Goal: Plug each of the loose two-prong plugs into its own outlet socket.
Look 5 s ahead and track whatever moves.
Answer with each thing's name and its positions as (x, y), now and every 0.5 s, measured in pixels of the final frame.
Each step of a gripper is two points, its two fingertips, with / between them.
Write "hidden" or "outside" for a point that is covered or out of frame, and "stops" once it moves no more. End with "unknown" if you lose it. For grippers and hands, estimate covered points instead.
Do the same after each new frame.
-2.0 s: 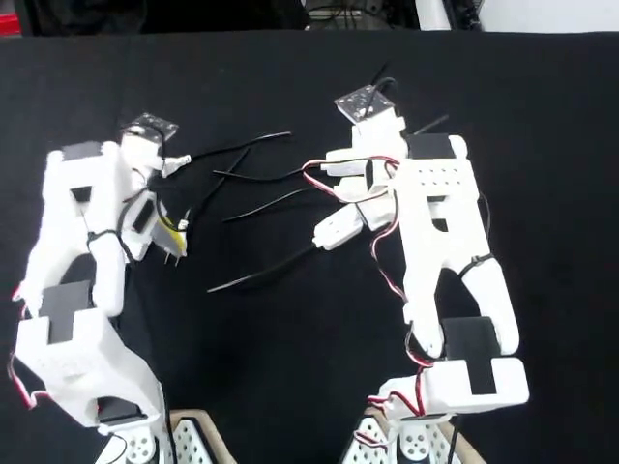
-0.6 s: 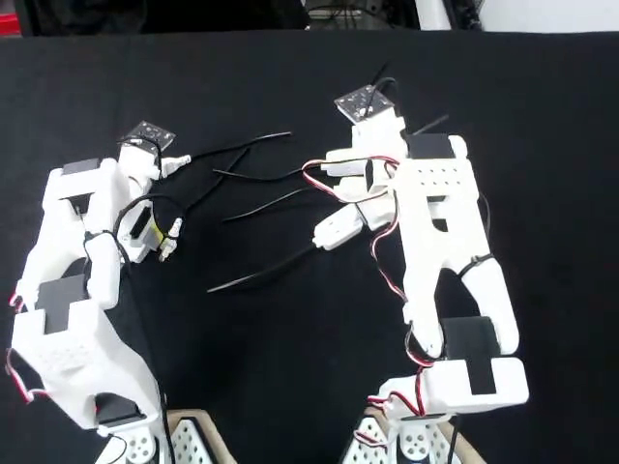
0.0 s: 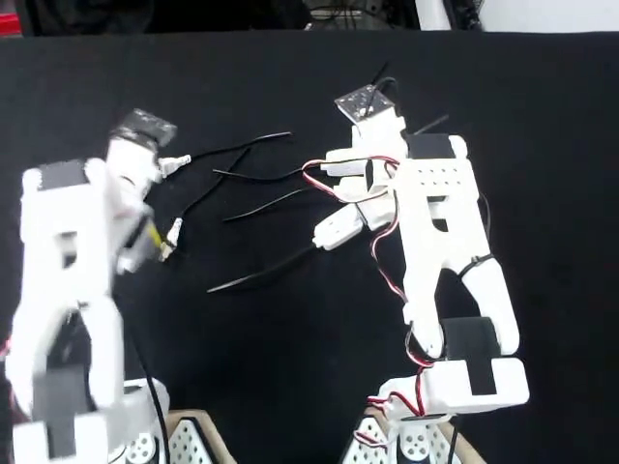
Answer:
white outlet socket with black cord: (134, 254) (190, 329) (195, 325) stops
left gripper: (129, 242)/(161, 249) (184, 316)/(210, 334) (106, 299)/(162, 308) (57, 304)/(129, 310) (52, 326)/(120, 333) (51, 325)/(118, 330) (51, 325)/(118, 330) (51, 325)/(118, 330) (71, 316)/(139, 326) (85, 302)/(158, 313) (94, 311)/(161, 329)
right gripper: (348, 208)/(372, 220) (352, 207)/(381, 215) (316, 224)/(347, 220) (246, 245)/(278, 236) (169, 255)/(202, 252) (163, 245)/(194, 246) (164, 241)/(183, 243) (167, 232)/(183, 233) (236, 256)/(252, 254) (309, 324)/(324, 317) (326, 353)/(339, 345)

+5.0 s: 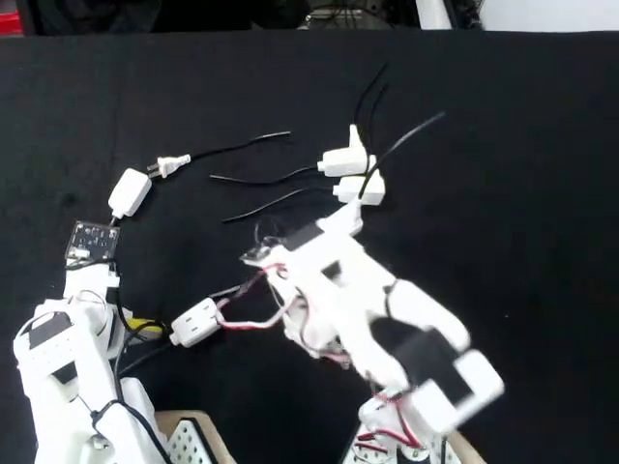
white two-prong plug with black cord: hidden (330, 353) (336, 333) (293, 247) (265, 241) (243, 243) (233, 255) (233, 262) (242, 261) (256, 253) (254, 265)
white outlet socket with black cord: (198, 323) (198, 323) (198, 323) (209, 325) (218, 327) (223, 329) stops
left gripper: (94, 311)/(161, 329) (95, 312)/(162, 330) (95, 312)/(162, 330) (116, 304)/(185, 329) (142, 269)/(221, 300) (157, 244)/(241, 280) (155, 235)/(237, 274) (156, 236)/(239, 275) (157, 236)/(240, 274) (123, 216)/(219, 233) (142, 228)/(231, 250)
right gripper: (326, 353)/(339, 345) (324, 358)/(338, 349) (330, 337)/(343, 330) (289, 259)/(304, 251) (263, 251)/(277, 239) (241, 248)/(257, 235) (231, 256)/(247, 245) (230, 268)/(247, 256) (239, 269)/(254, 257) (252, 260)/(269, 247) (245, 266)/(261, 254)

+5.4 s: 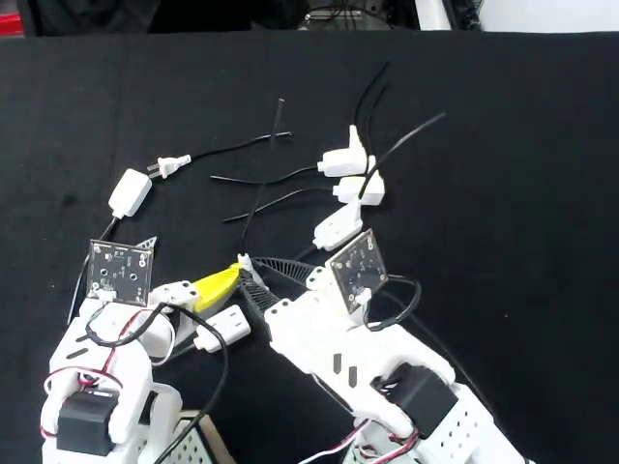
white two-prong plug with black cord: (252, 274) (262, 281) (289, 301) (308, 316) hidden hidden hidden hidden (245, 295) (236, 296) (233, 303)
left gripper: (157, 238)/(241, 264) (142, 247)/(225, 273) (123, 279)/(198, 303) (126, 304)/(193, 327) stops
right gripper: (239, 272)/(254, 259) (251, 281)/(266, 270) (281, 306)/(296, 296) (301, 324)/(315, 314) (307, 331)/(321, 322) (314, 339)/(328, 330) (312, 337)/(325, 328) (285, 322)/(298, 313) (239, 303)/(253, 293) (226, 303)/(242, 296) (221, 309)/(239, 303)

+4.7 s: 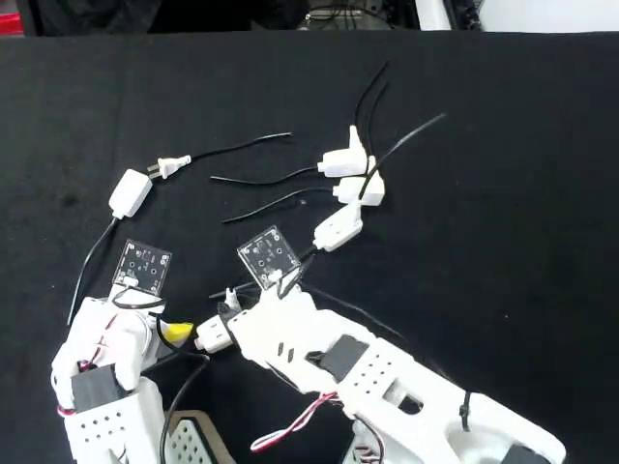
white two-prong plug with black cord: (233, 304) (235, 302) (245, 298) (233, 309) (228, 315) (227, 316) hidden hidden hidden (239, 305) (247, 257)
white outlet socket with black cord: (223, 329) (224, 329) (228, 328) (220, 340) (215, 347) (214, 348) (214, 350) (214, 352) (216, 354) (225, 343) (232, 337)
left gripper: (126, 304)/(193, 327) (126, 304)/(193, 327) (126, 304)/(193, 327) (126, 304)/(193, 327) (126, 304)/(193, 327) (120, 256)/(207, 273) (163, 258)/(243, 295) (180, 260)/(243, 296) (185, 273)/(232, 303) (166, 261)/(233, 288) (134, 252)/(218, 274)
right gripper: (221, 309)/(239, 304) (223, 308)/(241, 302) (233, 304)/(250, 298) (222, 315)/(239, 309) (215, 320)/(234, 314) (215, 321)/(233, 314) (215, 322)/(233, 315) (215, 323)/(233, 316) (215, 323)/(234, 316) (227, 313)/(244, 305) (235, 262)/(254, 253)

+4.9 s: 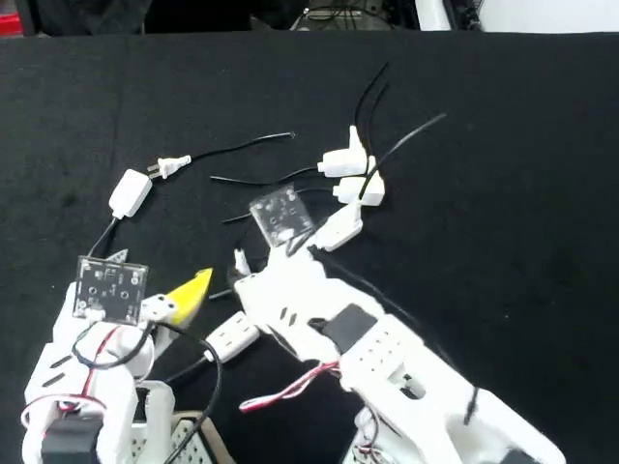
white two-prong plug with black cord: (244, 267) (259, 216) (245, 253) (249, 270) (243, 304) (232, 335) (229, 339) (229, 338) hidden (360, 263) (360, 263)
white outlet socket with black cord: (232, 337) (232, 337) (232, 337) (232, 337) (232, 337) (232, 338) (232, 337) (232, 336) (255, 331) (332, 283) (350, 272)
left gripper: (127, 250)/(212, 270) (164, 261)/(242, 289) (146, 232)/(225, 242) (107, 250)/(191, 255) (80, 273)/(159, 277) (82, 286)/(159, 293) (83, 288)/(161, 296) (83, 288)/(161, 296) (83, 288)/(161, 296) (83, 288)/(161, 296) (91, 295)/(168, 306)
right gripper: (232, 274)/(250, 265) (248, 215)/(273, 208) (231, 254)/(248, 243) (238, 274)/(256, 263) (234, 309)/(251, 299) (227, 340)/(242, 329) (225, 344)/(239, 332) (224, 343)/(239, 332) (251, 331)/(267, 321) (334, 279)/(350, 272) (350, 266)/(373, 259)

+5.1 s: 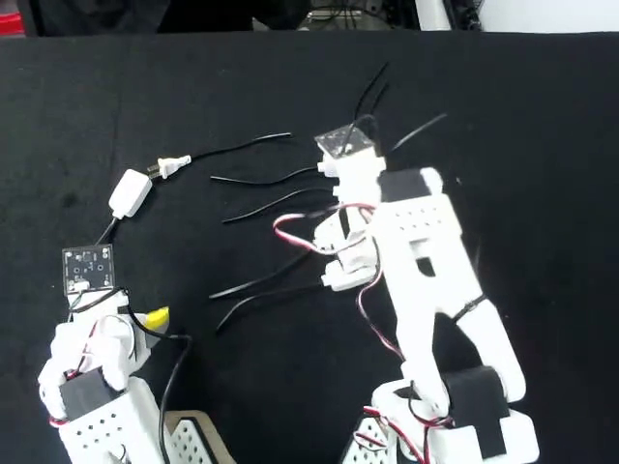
white outlet socket with black cord: (130, 193) (130, 193) (130, 193) (130, 193) (130, 193) (138, 198) (154, 255) (167, 328) (169, 342) stops
left gripper: (93, 297)/(169, 308) (56, 261)/(138, 253) (77, 229)/(152, 229) (99, 196)/(165, 205) (111, 186)/(152, 198) (128, 191)/(157, 203) (144, 246)/(168, 262) (158, 320)/(186, 344) (130, 249)/(186, 276) (125, 198)/(183, 223) (142, 184)/(182, 205)
right gripper: (349, 266)/(373, 258) (334, 249)/(368, 238) (347, 261)/(379, 250) (361, 272)/(390, 263) (361, 272)/(390, 263) (361, 272)/(390, 263) (361, 272)/(390, 263) (356, 274)/(385, 265) stops

